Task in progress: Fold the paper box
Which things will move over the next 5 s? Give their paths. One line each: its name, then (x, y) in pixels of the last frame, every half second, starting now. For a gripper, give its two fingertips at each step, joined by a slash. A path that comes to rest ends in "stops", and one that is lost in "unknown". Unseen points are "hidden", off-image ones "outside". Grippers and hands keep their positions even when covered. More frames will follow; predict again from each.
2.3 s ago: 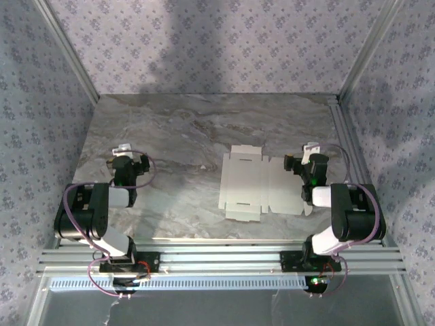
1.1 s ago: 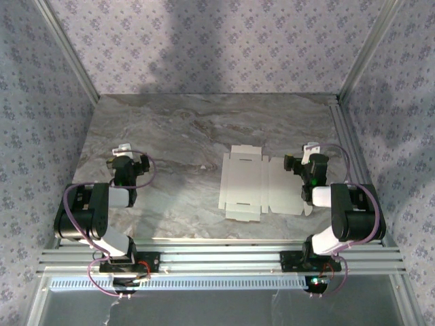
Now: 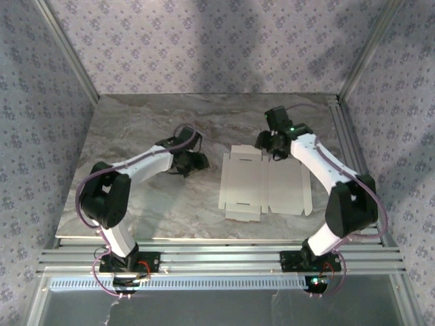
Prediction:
cardboard box blank: (261, 183) (262, 183) (262, 182) (262, 178) (261, 170) (255, 172) (222, 183) (202, 190) (206, 180) (209, 173) (209, 173)
robot's left gripper: (194, 171)/(205, 166) (215, 197)/(226, 194) (232, 224)/(242, 217) (249, 218)/(253, 211) (207, 184)/(207, 184) (223, 202)/(230, 194) (200, 187)/(209, 175) (174, 203)/(183, 192) (180, 188)/(189, 178) (189, 161)/(200, 153) (187, 159)/(196, 153)
robot's right gripper: (261, 145)/(276, 151) (257, 147)/(272, 151) (258, 143)/(273, 147) (257, 155)/(272, 159) (257, 155)/(271, 159) (278, 158)/(289, 165) (250, 167)/(257, 176) (222, 155)/(230, 163) (226, 179)/(236, 184) (223, 181)/(234, 185) (242, 129)/(252, 133)

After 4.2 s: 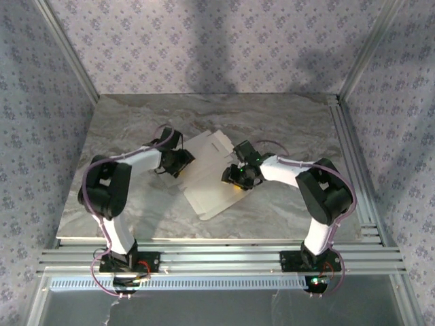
robot's left gripper: (183, 171)/(192, 163) (184, 149)/(194, 142) (187, 165)/(195, 160) (188, 167)/(196, 162) (187, 167)/(196, 162) (188, 167)/(196, 162) stops
robot's right gripper: (224, 182)/(233, 186) (240, 142)/(251, 148) (236, 141)/(246, 144) (227, 145)/(236, 148) (238, 135)/(247, 138) (233, 141)/(241, 144) (235, 146)/(242, 148) (240, 147)/(247, 149) (237, 147)/(243, 149) stops

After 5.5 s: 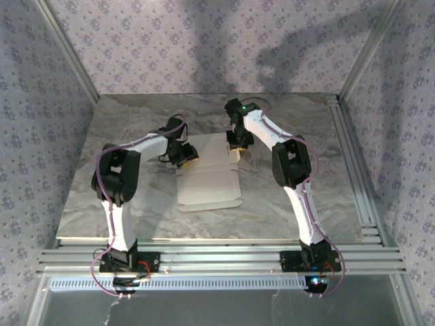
cardboard box blank: (207, 170) (215, 173) (222, 170) (225, 170) (225, 170) (225, 170) (224, 170) (223, 170) (222, 170) stops
robot's left gripper: (188, 163)/(195, 160) (164, 156)/(175, 149) (174, 164)/(185, 158) (183, 161)/(192, 156) (188, 156)/(194, 153) (186, 157)/(190, 155) (190, 155)/(192, 155) (191, 157)/(194, 156) (187, 158)/(192, 157) (183, 157)/(189, 156) (186, 156)/(186, 156)
robot's right gripper: (234, 150)/(238, 150) (247, 151)/(247, 151) (251, 147)/(251, 147) (253, 148)/(253, 148) (254, 147)/(254, 147) (254, 148)/(254, 148) (255, 148)/(255, 148) (253, 149)/(253, 149) stops

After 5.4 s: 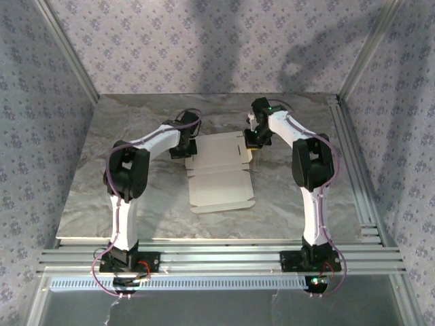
cardboard box blank: (219, 170) (218, 162) (220, 156) (221, 153) (222, 150) (223, 151) (222, 153) (221, 154) (220, 159) (220, 168) (220, 171)
robot's left gripper: (184, 155)/(185, 155) (185, 141)/(185, 141) (184, 144)/(184, 144) (185, 141)/(185, 141) (187, 139)/(187, 139) (188, 139)/(188, 139) (188, 142)/(189, 142) (189, 144)/(189, 144) (187, 149)/(187, 149) (183, 157)/(183, 157) (183, 157)/(183, 157)
robot's right gripper: (249, 148)/(249, 148) (257, 114)/(269, 120) (221, 120)/(226, 136) (215, 103)/(219, 121) (220, 105)/(223, 123) (224, 111)/(224, 114) (223, 115)/(223, 117) (221, 115)/(222, 118) (220, 122)/(220, 122) (216, 133)/(216, 133) (217, 136)/(217, 136)

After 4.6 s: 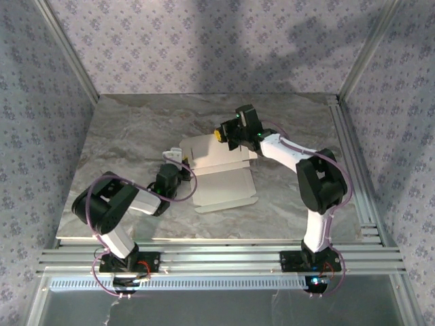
cardboard box blank: (220, 170) (220, 171) (217, 164) (216, 157) (218, 158) (227, 164) stops
robot's left gripper: (183, 157)/(183, 157) (183, 157)/(184, 157) (184, 161)/(184, 161) (178, 160)/(178, 160) (184, 158)/(184, 158) (191, 154)/(191, 154) stops
robot's right gripper: (216, 134)/(216, 134) (218, 137)/(218, 137) (219, 145)/(219, 146) (221, 162)/(221, 162) (218, 127)/(226, 146) (214, 126)/(219, 144) (220, 123)/(222, 137) (219, 127)/(220, 130) (218, 127)/(219, 131) (224, 124)/(226, 132) (224, 129)/(224, 129)

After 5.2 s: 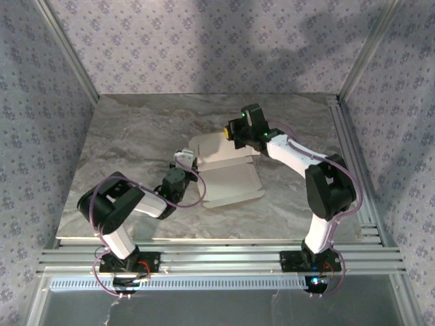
cardboard box blank: (227, 166) (234, 171) (231, 164) (232, 156) (235, 134) (236, 122) (235, 117) stops
robot's left gripper: (190, 154)/(192, 154) (169, 125)/(176, 121) (188, 136)/(194, 130) (197, 136)/(201, 129) (201, 123)/(205, 116) (202, 115)/(206, 109) (205, 117)/(209, 112) (207, 120)/(211, 115) (201, 124)/(206, 118) (201, 123)/(207, 117) (199, 126)/(206, 121)
robot's right gripper: (226, 131)/(226, 131) (230, 133)/(230, 133) (230, 127)/(230, 127) (232, 126)/(232, 126) (237, 107)/(237, 107) (239, 102)/(239, 102) (238, 103)/(238, 103) (239, 104)/(239, 104) (239, 106)/(239, 106) stops

